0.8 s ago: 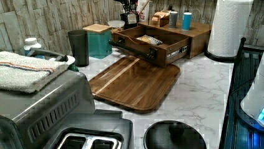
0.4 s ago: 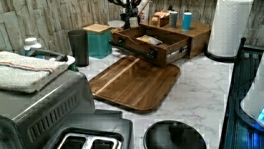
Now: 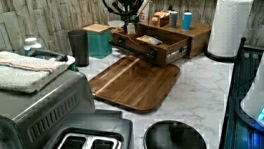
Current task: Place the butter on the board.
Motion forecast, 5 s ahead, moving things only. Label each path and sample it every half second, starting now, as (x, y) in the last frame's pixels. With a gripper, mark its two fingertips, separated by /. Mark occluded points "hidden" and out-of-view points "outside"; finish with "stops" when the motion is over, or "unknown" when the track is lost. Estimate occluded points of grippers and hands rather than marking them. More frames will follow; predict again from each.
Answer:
stick of butter: (131, 28) (134, 41) (128, 55) (130, 64) (129, 70) (130, 74) (134, 81) (142, 89) stops
black robot gripper: (126, 33)/(136, 31) (129, 45)/(139, 43) (123, 60)/(133, 58) (124, 69)/(135, 67) (124, 74)/(135, 73) (124, 80)/(136, 78) (130, 86)/(141, 84) (137, 95)/(150, 92) (137, 95)/(157, 89) (134, 94)/(158, 87) (132, 93)/(156, 86)

